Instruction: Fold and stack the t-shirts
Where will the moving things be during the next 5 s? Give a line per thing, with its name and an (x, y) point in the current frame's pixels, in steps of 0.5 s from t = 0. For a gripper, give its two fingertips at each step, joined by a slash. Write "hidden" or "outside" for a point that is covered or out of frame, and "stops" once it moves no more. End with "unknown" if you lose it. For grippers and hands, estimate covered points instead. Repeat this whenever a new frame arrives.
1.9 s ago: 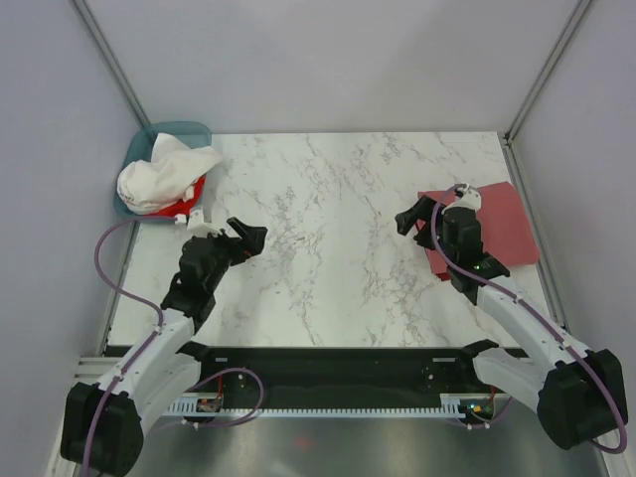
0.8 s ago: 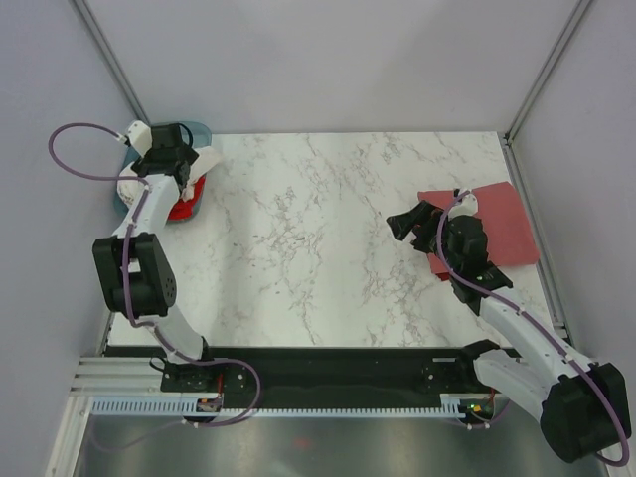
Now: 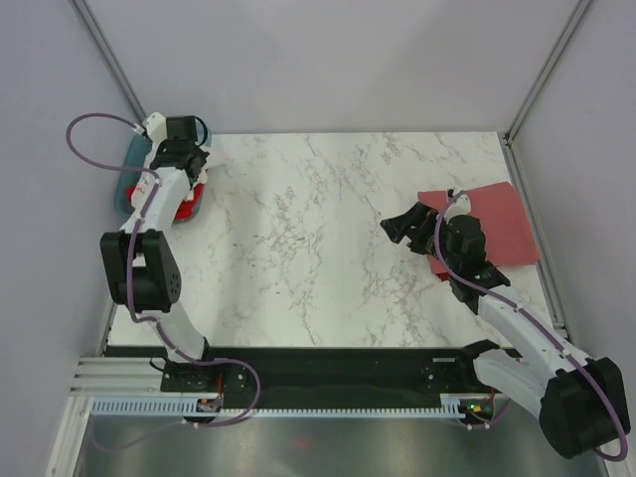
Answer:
white t-shirt with red print: (176, 172) (243, 192) (300, 237) (320, 262) (320, 262) (333, 264) (340, 267) (340, 261) (338, 251) (342, 249) (337, 249)
robot's left gripper: (192, 161)/(192, 161) (220, 123)/(220, 123) (264, 232)/(288, 216) (288, 238)/(308, 233) (291, 232)/(317, 229) (328, 246)/(356, 253) (330, 269)/(357, 282) (318, 281)/(318, 281) (271, 240)/(271, 240) (211, 216)/(211, 216) (225, 225)/(225, 225)
robot's right gripper: (382, 222)/(404, 230) (383, 223)/(406, 231) (390, 221)/(415, 229) (371, 231)/(396, 236) (388, 247)/(397, 249) (405, 216)/(405, 216) (422, 219)/(422, 219) (424, 220)/(424, 220) (438, 218)/(438, 218) (471, 209)/(471, 209) (464, 200)/(464, 200)

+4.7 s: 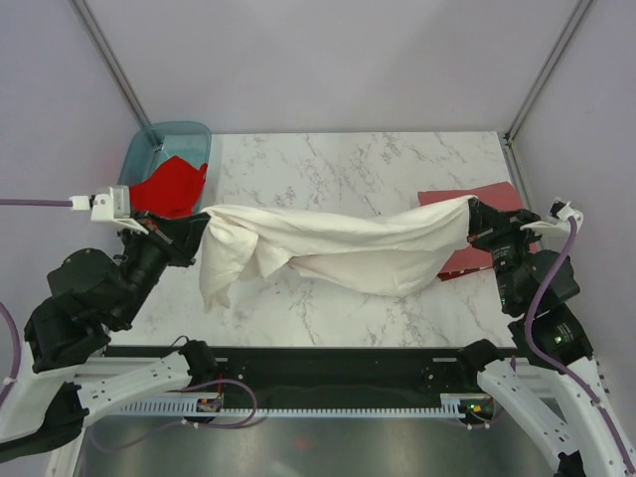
white t-shirt with red print: (336, 246) (338, 252) (345, 256) (320, 268) (304, 265) (307, 253) (308, 248) (308, 248) (307, 247) (305, 239) (302, 227)
robot's left gripper: (208, 213)/(208, 213) (202, 217)/(202, 217) (270, 239)/(270, 239) (214, 226)/(214, 226) (233, 184)/(233, 184) (234, 149)/(247, 143) (237, 171)/(265, 159) (243, 239)/(268, 225) (249, 248)/(273, 233) (259, 220)/(280, 206) (257, 210)/(274, 195)
robot's right gripper: (471, 198)/(471, 198) (482, 181)/(482, 181) (444, 190)/(444, 190) (451, 191)/(451, 191) (408, 187)/(408, 187) (390, 140)/(412, 152) (394, 185)/(410, 191) (415, 222)/(427, 228) (426, 211)/(437, 218) (405, 195)/(426, 205) (403, 195)/(408, 198)

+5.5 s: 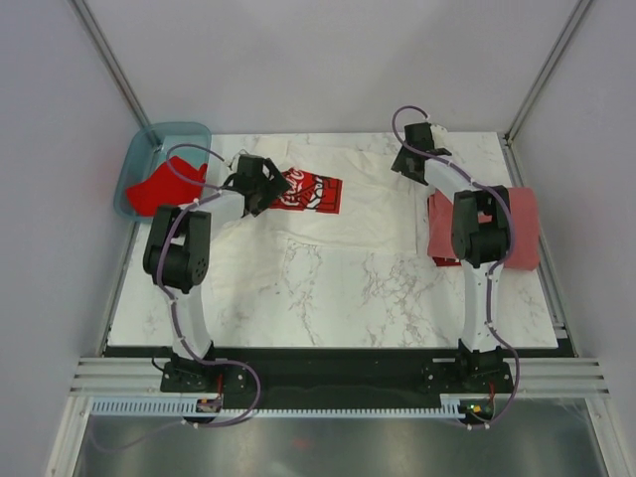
robot's left gripper: (269, 204)/(290, 186) (244, 244)/(266, 226) (222, 288)/(243, 268) (212, 304)/(233, 282) (212, 308)/(231, 288) (206, 303)/(221, 287) (211, 295)/(220, 285) (209, 298)/(220, 283) (212, 283)/(213, 283) (217, 282)/(217, 282) (216, 237)/(216, 237)
robot's right gripper: (400, 169)/(419, 178) (407, 216)/(425, 223) (414, 244)/(429, 251) (411, 247)/(417, 250) (413, 248)/(415, 249) (412, 249)/(414, 250) (412, 249)/(415, 250) (413, 249)/(415, 250) (418, 249)/(420, 250) (418, 250)/(418, 250) (419, 231)/(419, 231)

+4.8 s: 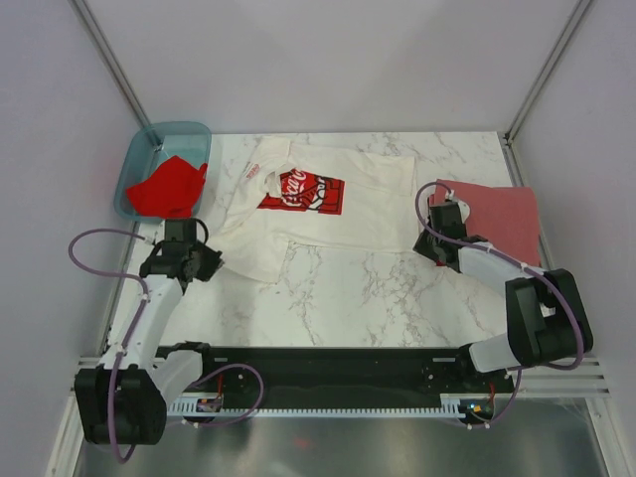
white t-shirt with red print: (311, 204) (311, 195) (280, 225) (264, 282) (312, 235) (293, 93) (294, 141) (309, 182) (315, 207) stops
robot's left gripper: (220, 262)/(220, 262) (204, 196)/(204, 196) (104, 158)/(104, 158) (56, 146)/(56, 146) (189, 68)/(189, 68) outside (237, 115)/(237, 115) (216, 202)/(216, 202) (204, 252)/(204, 252) (208, 241)/(208, 241) (217, 209)/(217, 209)
robot's right gripper: (418, 247)/(418, 247) (417, 197)/(417, 197) (444, 149)/(444, 149) (512, 128)/(512, 128) (415, 102)/(415, 102) (441, 21)/(441, 21) (408, 154)/(408, 154) (429, 202)/(429, 202) (447, 238)/(447, 238) (441, 248)/(441, 248) (433, 233)/(433, 233)

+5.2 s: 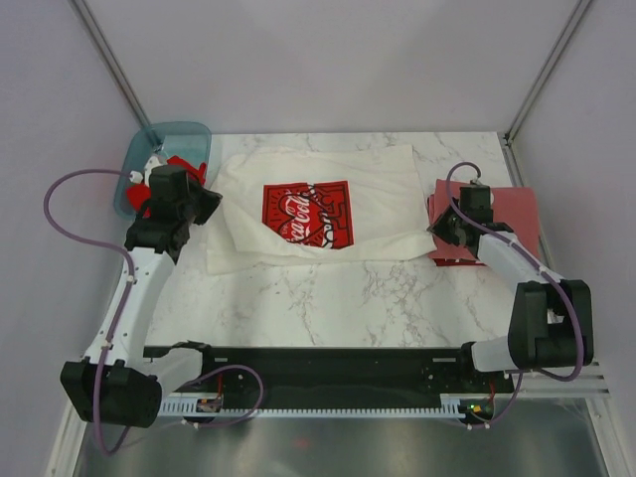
robot's left gripper: (218, 196)/(218, 196) (222, 168)/(222, 168) (226, 156)/(226, 156) (228, 160)/(246, 143) (222, 190)/(239, 169) (235, 251)/(248, 233) (226, 253)/(238, 235) (215, 266)/(223, 249) (219, 258)/(225, 244) (212, 249)/(212, 249) (210, 250)/(210, 250)
robot's right gripper: (430, 229)/(430, 229) (432, 212)/(432, 212) (430, 205)/(430, 205) (424, 191)/(433, 203) (416, 203)/(428, 213) (420, 234)/(432, 246) (424, 237)/(427, 241) (431, 235)/(431, 235) stops

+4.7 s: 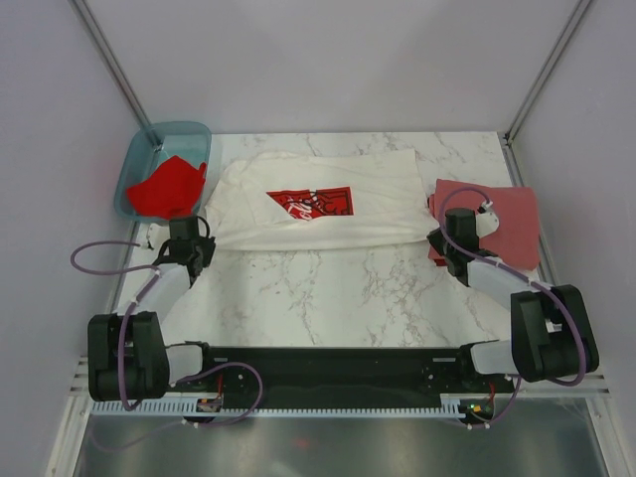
white t-shirt with red print: (317, 203) (317, 204) (298, 201) (321, 217) (338, 226) (298, 154) (319, 167) (320, 195) (319, 220) (317, 227) (317, 230)
robot's left gripper: (210, 245)/(210, 245) (211, 249)/(211, 249) (181, 190)/(181, 190) (123, 172)/(123, 172) (170, 161)/(170, 161) (160, 36)/(160, 36) (216, 142)/(216, 142) (218, 213)/(218, 213) (204, 249)/(206, 245) (193, 265)/(206, 243) (220, 241)/(237, 221)
robot's right gripper: (434, 234)/(434, 234) (432, 226)/(432, 226) (444, 191)/(444, 191) (529, 143)/(529, 143) (499, 139)/(499, 139) (463, 76)/(463, 76) (424, 152)/(424, 152) (426, 220)/(426, 220) (432, 249)/(433, 249) (435, 245)/(447, 254) (411, 212)/(423, 218)

